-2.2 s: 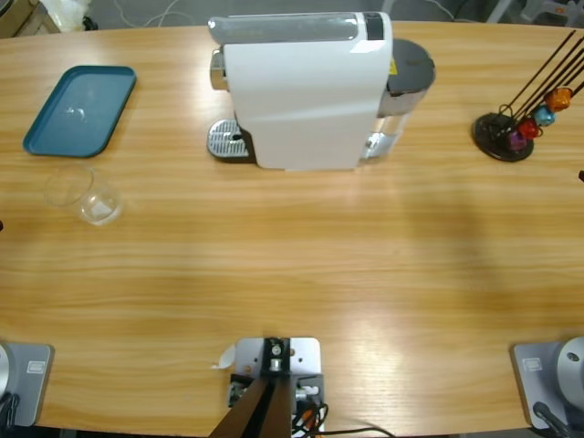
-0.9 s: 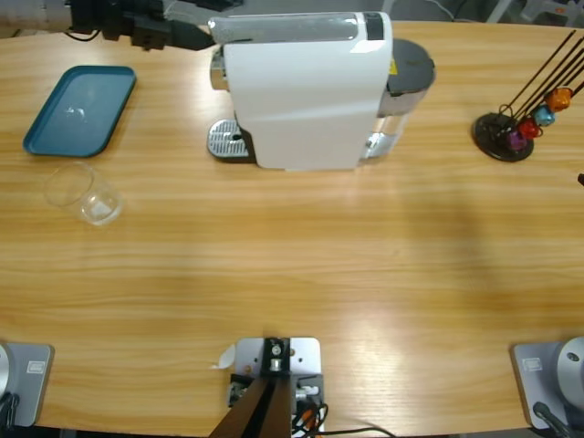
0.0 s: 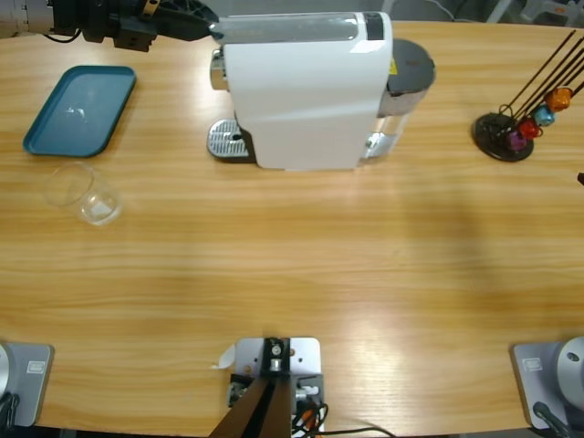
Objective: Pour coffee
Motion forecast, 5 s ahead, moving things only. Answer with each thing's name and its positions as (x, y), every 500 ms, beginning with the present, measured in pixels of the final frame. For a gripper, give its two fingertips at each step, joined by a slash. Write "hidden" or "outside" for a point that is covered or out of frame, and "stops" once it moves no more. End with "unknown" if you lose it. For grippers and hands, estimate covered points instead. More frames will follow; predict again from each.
silver coffee machine lever: (283, 28) (283, 28) (283, 28) (283, 28) (283, 28) (283, 28) (283, 28) (285, 26) (323, 12) (349, 3) (349, 3)
left gripper: (213, 33)/(219, 20) (212, 32)/(214, 26) (215, 14)/(221, 6) (206, 28)/(221, 8) (202, 52)/(227, 22) (214, 45)/(227, 33) (217, 32)/(223, 26) (219, 26)/(225, 18) outside outside (90, 96)/(141, 135)

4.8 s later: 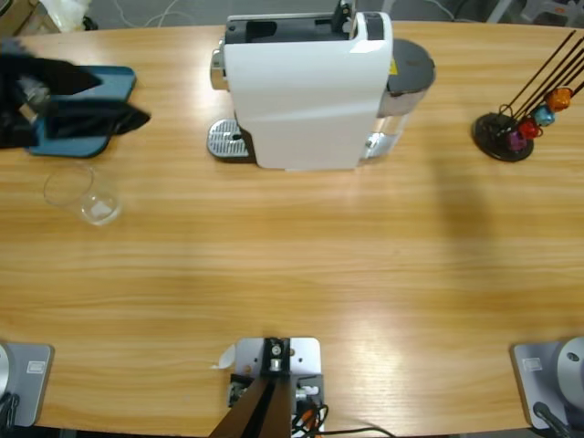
orange coffee capsule: (558, 99) (558, 99) (558, 99) (558, 99) (560, 99) (560, 96) (561, 95) (564, 92) hidden hidden (255, 13)
left gripper: (103, 82)/(151, 117) (76, 114)/(129, 158) (83, 120)/(134, 162) (91, 126)/(142, 169) (96, 130)/(146, 171) (100, 135)/(149, 175) (104, 140)/(152, 180) (109, 145)/(157, 185) (122, 151)/(171, 191) (91, 157)/(137, 201) (43, 166)/(85, 217)
right gripper: outside (559, 102)/(580, 85) (540, 107)/(572, 90) (544, 106)/(569, 92) (543, 104)/(560, 94) (543, 102)/(557, 93) (546, 101)/(559, 91) (550, 99)/(562, 89) outside outside (255, 31)/(266, 13)

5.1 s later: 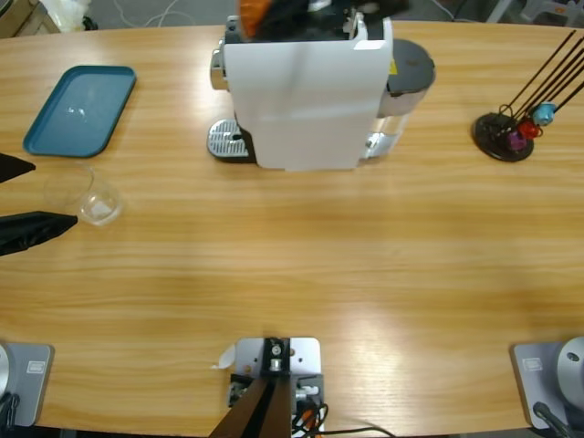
silver coffee machine lever: (349, 3) (349, 3) (349, 3) (349, 3) (352, 3) hidden hidden hidden (330, 4) (309, 8) (288, 13)
orange coffee capsule: (255, 13) (237, 10) (242, 10) (254, 24) hidden hidden hidden hidden hidden hidden hidden
left gripper: (36, 167)/(78, 219) (33, 168)/(76, 217) (33, 173)/(75, 222) (31, 176)/(73, 225) (32, 174)/(74, 224) (23, 162)/(67, 208) (15, 166)/(55, 212) (7, 170)/(43, 217) (0, 173)/(33, 220) stops
right gripper: (255, 31)/(266, 13) (240, 25)/(248, 10) (245, 25)/(253, 10) (254, 37)/(260, 19) (248, 46)/(272, 15) (295, 89)/(336, 22) outside outside outside outside (255, 9)/(265, 0)

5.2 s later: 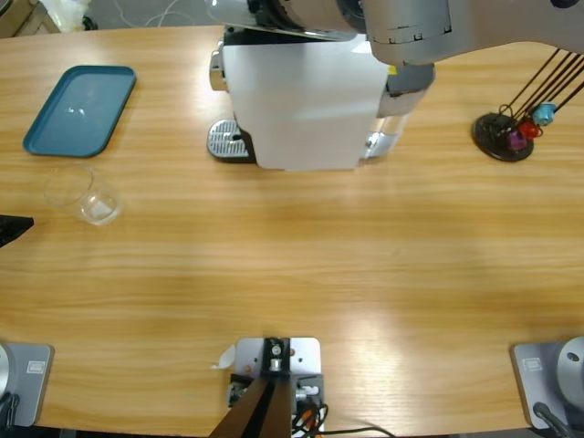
silver coffee machine lever: (279, 15) (279, 19) (280, 25) (282, 29) stops
clear glass cup: (84, 193) (84, 193) (84, 193) (84, 193) (84, 193) (84, 193) (84, 193) (85, 193) (86, 193) (104, 174) (133, 144)
left gripper: (0, 174)/(35, 221) (0, 174)/(34, 221) (0, 174)/(33, 220) (0, 167)/(29, 212) (0, 130)/(32, 165) (35, 144)/(78, 179) (75, 164)/(116, 191) (76, 166)/(115, 188) (76, 167)/(114, 186) (96, 150)/(129, 173) (129, 120)/(156, 152)
right gripper: (255, 9)/(265, 0) (254, 13)/(263, 2) (234, 25)/(244, 12) (221, 26)/(232, 13) outside (329, 89)/(410, 26) (328, 92)/(408, 34) (330, 102)/(407, 43) (331, 111)/(406, 53) (342, 117)/(416, 59) (360, 120)/(434, 63)

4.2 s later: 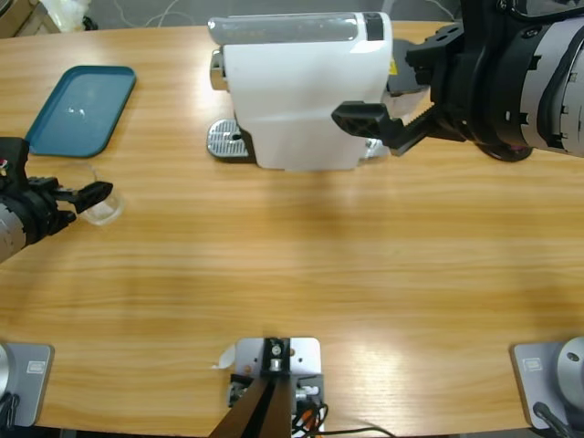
clear glass cup: (87, 193) (115, 162) (144, 132) (170, 115) (191, 117) (211, 119) (216, 121) stops
left gripper: (77, 168)/(113, 185) (110, 138)/(140, 164) (143, 108)/(167, 143) (171, 90)/(190, 131) (191, 92)/(209, 132) (211, 94)/(228, 133) (217, 96)/(233, 134) (217, 96)/(234, 134) (202, 97)/(223, 140) (126, 124)/(157, 158) (51, 150)/(91, 175)
right gripper: (331, 115)/(405, 57) (349, 118)/(423, 61) (368, 121)/(442, 65) (381, 124)/(455, 68) (387, 126)/(461, 70) (393, 128)/(468, 73) (393, 129)/(468, 74) (391, 131)/(465, 76) (390, 131)/(464, 76) outside outside

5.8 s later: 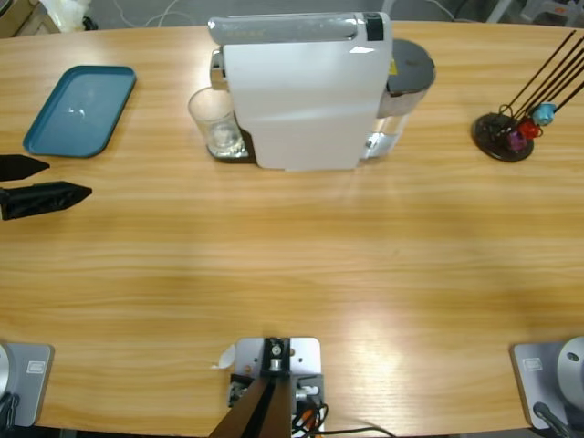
left gripper: (50, 165)/(92, 191) (53, 167)/(95, 192) (56, 169)/(98, 194) (58, 171)/(100, 195) (57, 149)/(98, 178) (56, 128)/(96, 161) (55, 109)/(95, 144) (58, 98)/(98, 133) (54, 89)/(93, 126) (54, 92)/(92, 134) (61, 104)/(97, 148)
right gripper: outside outside outside (371, 14)/(376, 9) (386, 62)/(409, 43) (400, 109)/(442, 78) (414, 149)/(471, 106) (407, 106)/(466, 66) (402, 90)/(463, 50) (417, 102)/(478, 61) (437, 105)/(498, 63)

